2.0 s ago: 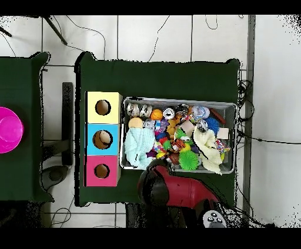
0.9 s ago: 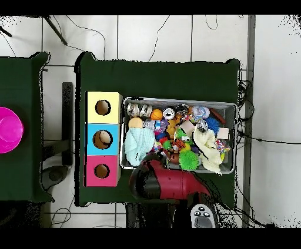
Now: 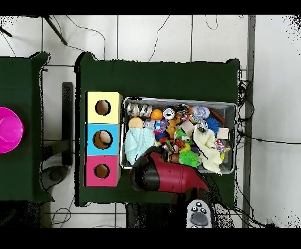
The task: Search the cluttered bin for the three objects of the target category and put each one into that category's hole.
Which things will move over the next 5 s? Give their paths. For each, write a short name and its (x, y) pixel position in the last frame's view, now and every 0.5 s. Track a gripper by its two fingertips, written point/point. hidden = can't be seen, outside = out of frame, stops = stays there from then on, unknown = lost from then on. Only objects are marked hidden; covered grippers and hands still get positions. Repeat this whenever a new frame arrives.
gripper: (163, 145)/(163, 145) (164, 148)/(172, 144) (166, 147)/(174, 142) (160, 145)/(166, 138) (155, 142)/(160, 135) (152, 142)/(156, 135) (149, 145)/(153, 137) (150, 146)/(153, 138) (157, 142)/(161, 135) (163, 136)/(167, 129) (163, 135)/(167, 127)

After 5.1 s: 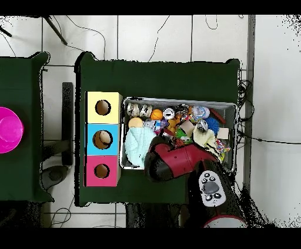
gripper: (162, 135)/(166, 128) (161, 134)/(165, 127) (160, 131)/(164, 124) (158, 126)/(162, 119) (150, 121)/(155, 114) (149, 125)/(154, 118) (149, 129)/(152, 121) (154, 127)/(157, 120) (161, 126)/(165, 119) stops

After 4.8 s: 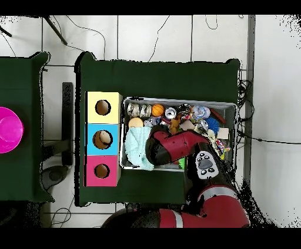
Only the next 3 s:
gripper: (160, 125)/(164, 118) (158, 126)/(162, 119) (154, 126)/(158, 119) (156, 124)/(159, 119) (158, 121)/(159, 120) (159, 121)/(159, 120) (159, 126)/(160, 125)

